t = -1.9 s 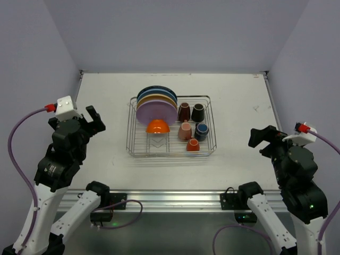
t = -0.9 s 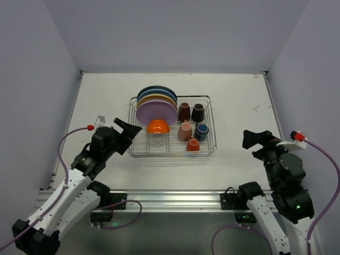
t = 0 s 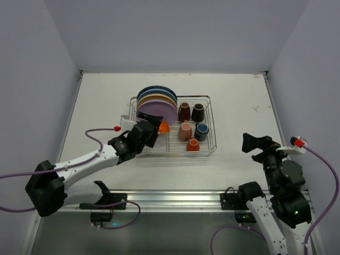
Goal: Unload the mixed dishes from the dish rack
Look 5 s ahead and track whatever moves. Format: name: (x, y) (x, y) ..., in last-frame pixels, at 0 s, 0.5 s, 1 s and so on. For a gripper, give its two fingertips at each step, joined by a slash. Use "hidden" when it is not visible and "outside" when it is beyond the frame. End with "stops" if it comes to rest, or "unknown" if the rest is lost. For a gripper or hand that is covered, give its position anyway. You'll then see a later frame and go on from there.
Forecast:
orange bowl with white inside: (158, 126) (158, 126) (158, 126) (158, 126) (158, 126) (158, 125) (158, 125) (158, 125) (158, 124) (159, 120) (159, 118)
robot's left gripper: (156, 134)/(162, 117) (158, 133)/(161, 116) (157, 131)/(159, 116) (158, 128)/(160, 114) (158, 127)/(159, 114) (157, 127)/(161, 115) (159, 125)/(162, 113) (160, 125)/(162, 114) (161, 126)/(163, 116) (161, 122)/(161, 113) (160, 120)/(160, 116)
robot's right gripper: (246, 133)/(262, 140) (243, 133)/(260, 139) (241, 133)/(257, 139) (240, 133)/(256, 139) (238, 134)/(255, 139) stops

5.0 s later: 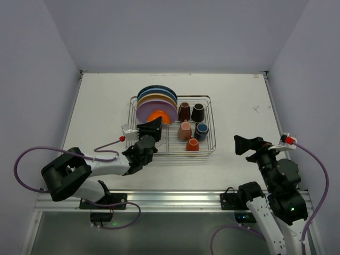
orange bowl with white inside: (159, 118) (158, 119) (158, 118) (158, 117) (134, 89) (112, 85) (103, 101) (102, 106) (101, 109) stops
robot's left gripper: (160, 120)/(160, 116) (159, 120)/(159, 119) (160, 117)/(160, 116) (159, 113)/(159, 112) (160, 87)/(161, 87) (115, 81)/(116, 81) (112, 95)/(112, 95) (111, 107)/(112, 107) (100, 104)/(117, 100) (83, 98)/(103, 88) (78, 125)/(98, 115)
robot's right gripper: (236, 135)/(253, 139) (236, 135)/(252, 139) (236, 135)/(252, 139) (236, 135)/(252, 139) (235, 135)/(252, 139) (230, 136)/(247, 137) (228, 138)/(245, 138) (229, 138)/(246, 138) (226, 138)/(243, 138) (207, 136)/(225, 137) (194, 133)/(212, 133)

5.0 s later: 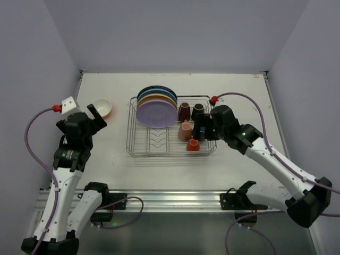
small orange cup: (193, 145) (193, 145) (193, 145) (193, 145) (193, 145) (193, 145) (194, 143) (191, 138) (187, 132) (184, 129) (183, 130)
robot's left gripper: (79, 126)/(98, 116) (81, 128)/(100, 119) (82, 128)/(101, 119) (82, 128)/(102, 119) (82, 128)/(102, 119) (82, 128)/(102, 119) (82, 128)/(102, 119) (95, 123)/(115, 117) (151, 115)/(159, 114) (167, 124)/(169, 124) (176, 125)/(177, 128)
robot's right gripper: (193, 132)/(212, 132) (188, 142)/(205, 140) (187, 146)/(203, 144) (186, 148)/(201, 146) (186, 149)/(200, 147) (187, 149)/(199, 147) (188, 146)/(200, 144) (187, 137)/(199, 134) (181, 136)/(190, 131) (179, 136)/(187, 128) (177, 138)/(184, 130)

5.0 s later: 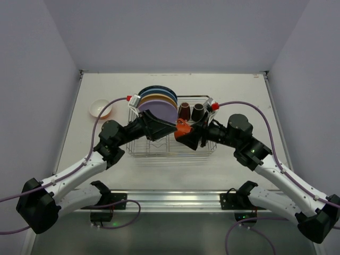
small orange cup: (183, 130) (184, 128) (184, 132) (183, 132) (176, 129) (134, 110) hidden (90, 133) (91, 134) stops
robot's left gripper: (176, 125)/(177, 128) (180, 130)/(180, 131) (181, 130)/(181, 131) (183, 133)/(183, 133) (178, 130)/(178, 130) (157, 107)/(157, 107) (103, 119)/(103, 119) (95, 127)/(95, 127) (96, 130)/(97, 130) (97, 131)/(99, 131) (90, 130)/(103, 124)
robot's right gripper: (177, 138)/(184, 130) (178, 137)/(184, 128) (179, 141)/(183, 131) (180, 141)/(184, 131) (181, 144)/(187, 128) (187, 144)/(197, 130) (197, 132)/(214, 127) (198, 134)/(216, 128) (199, 134)/(217, 129) (198, 136)/(216, 130) (196, 137)/(214, 131)

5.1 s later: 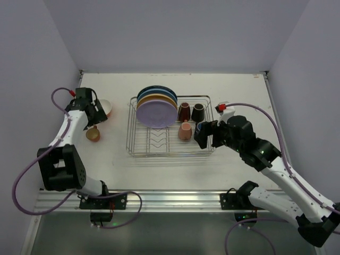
pink mug: (185, 131) (185, 131) (185, 131) (185, 131) (185, 131) (185, 131) (184, 131) (184, 129) (185, 124) (185, 121) (180, 122)
robot's left gripper: (88, 128)/(103, 121) (103, 109)/(122, 105) (95, 124)/(115, 119) (96, 124)/(116, 119) (97, 124)/(117, 120) (98, 124)/(118, 120) (99, 124)/(119, 120) (98, 124)/(118, 120) (112, 121)/(129, 119) (161, 120)/(163, 130) (174, 127)/(173, 141)
robot's right gripper: (196, 137)/(213, 131) (190, 132)/(209, 128) (181, 127)/(198, 125) (178, 128)/(194, 125) (177, 131)/(192, 129) (178, 133)/(192, 131) (178, 133)/(191, 131) (177, 129)/(190, 127) (181, 124)/(194, 122) (181, 123)/(190, 120) (176, 125)/(181, 121)

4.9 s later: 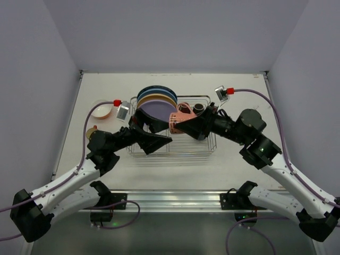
pink mug: (181, 122) (177, 123) (176, 125) (152, 116) (112, 114) (110, 123) (110, 132) stops
robot's left gripper: (172, 124)/(171, 138) (180, 132)/(180, 137) (180, 135)/(180, 137) (159, 122)/(161, 123) (108, 117)/(110, 117) (117, 124)/(119, 124) (117, 135)/(119, 135) (117, 132)/(121, 131) (108, 123)/(125, 120) (101, 108)/(121, 106) (106, 121)/(124, 122)
robot's right gripper: (177, 124)/(182, 120) (172, 128)/(177, 124) (172, 131)/(176, 127) (181, 124)/(193, 121) (194, 125)/(210, 120) (198, 129)/(215, 123) (198, 130)/(216, 123) (198, 130)/(215, 124) (196, 128)/(215, 123) (196, 128)/(214, 126) (193, 128)/(211, 126)

